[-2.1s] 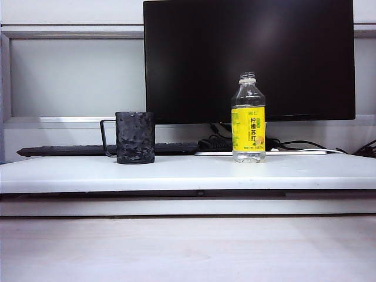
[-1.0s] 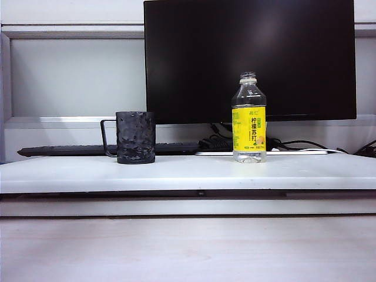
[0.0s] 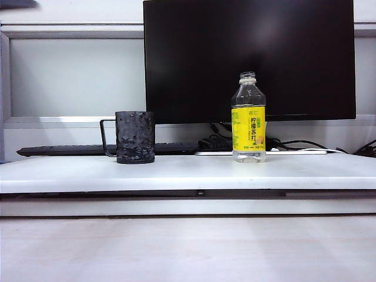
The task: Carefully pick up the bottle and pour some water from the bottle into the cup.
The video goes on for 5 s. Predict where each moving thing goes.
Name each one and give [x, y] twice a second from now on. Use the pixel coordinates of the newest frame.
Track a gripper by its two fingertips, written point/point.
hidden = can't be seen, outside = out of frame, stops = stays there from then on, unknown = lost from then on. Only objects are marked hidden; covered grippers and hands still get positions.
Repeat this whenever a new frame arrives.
clear bottle with yellow label: [248, 119] [248, 119] [248, 119] [248, 119] [248, 119] [247, 115] [236, 91] [212, 53] [191, 79] [176, 94] [173, 98]
robot's left gripper: [41, 8]/outside [84, 65]/[116, 38] [84, 85]/[117, 64] [82, 95]/[116, 75] [80, 101]/[114, 86] [80, 101]/[114, 86] [81, 95]/[115, 81] [85, 58]/[118, 40] [86, 70]/[119, 53] [89, 79]/[122, 62] [91, 88]/[124, 72]
robot's right gripper: outside [242, 73]/[271, 83] [242, 108]/[272, 110] [231, 115]/[262, 116] [233, 121]/[264, 120] [243, 121]/[253, 121] [239, 80]/[249, 80] [211, 56]/[220, 53] [172, 87]/[178, 79] [175, 95]/[178, 85] [172, 98]/[174, 87]

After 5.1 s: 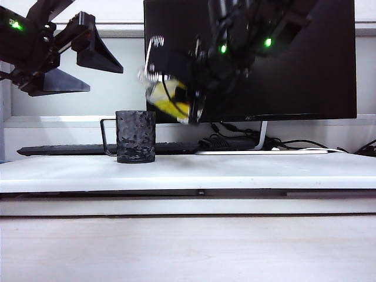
robot's right gripper: [171, 102]/[173, 91] [171, 109]/[172, 98] [173, 102]/[174, 91] [170, 106]/[170, 94] [170, 105]/[169, 94] [169, 102]/[168, 91] stops

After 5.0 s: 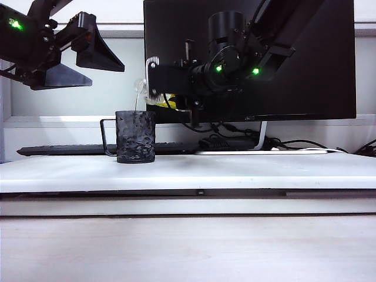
clear bottle with yellow label: [172, 96] [177, 76] [187, 19] [244, 6] [264, 35] [254, 94] [247, 119] [244, 119] stops
robot's left gripper: [94, 83]/[125, 69] [94, 83]/[125, 69] [87, 35]/[118, 14] outside outside outside outside outside outside outside outside
robot's right gripper: [169, 100]/[169, 89] [173, 95]/[179, 87] [186, 12]/[197, 14] outside [260, 65]/[271, 63] [248, 120]/[258, 119] [245, 122]/[256, 121] [231, 107]/[270, 107] [236, 33]/[277, 38] outside outside

